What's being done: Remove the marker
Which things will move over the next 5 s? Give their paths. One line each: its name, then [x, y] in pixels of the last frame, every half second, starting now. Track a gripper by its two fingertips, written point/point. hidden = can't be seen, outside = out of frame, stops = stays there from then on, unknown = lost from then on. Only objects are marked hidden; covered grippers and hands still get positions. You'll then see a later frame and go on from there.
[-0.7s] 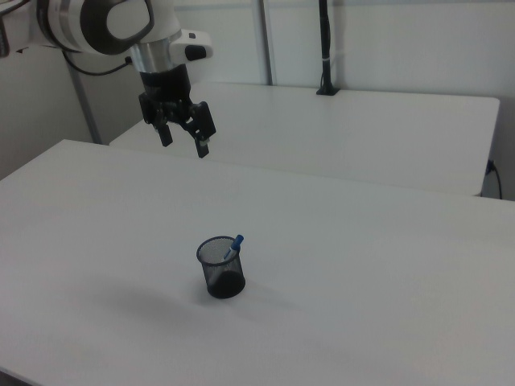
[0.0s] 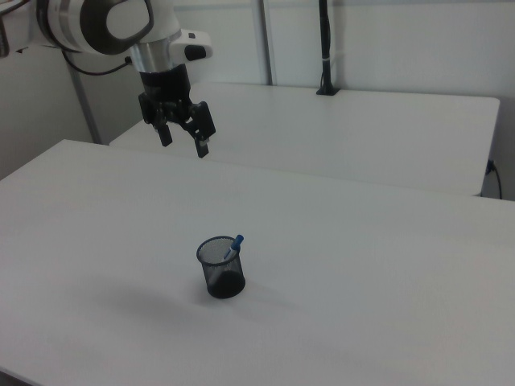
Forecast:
blue and white marker: [226, 260] [226, 260] [226, 260] [226, 260] [226, 260] [226, 257] [228, 244] [229, 231] [222, 224] [196, 231] [169, 237]
gripper: [204, 155]/[171, 145] [212, 157]/[179, 147] [214, 188]/[195, 173] [220, 225]/[213, 207] [230, 241]/[229, 220] [238, 250]/[238, 232] [242, 248]/[242, 243] [245, 234]/[245, 230] [241, 192]/[241, 187] [198, 172]/[194, 170] [181, 209]/[175, 208]

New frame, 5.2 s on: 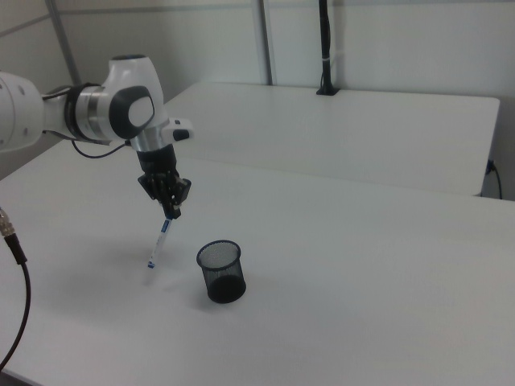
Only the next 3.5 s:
blue and white marker: [161, 240] [158, 246] [156, 252] stops
gripper: [178, 216]/[172, 215] [173, 231]/[168, 230] [174, 236]/[167, 234] [185, 228]/[161, 219] [178, 183]/[152, 173] [175, 150]/[150, 139] [196, 155]/[163, 146] [199, 148]/[165, 140]

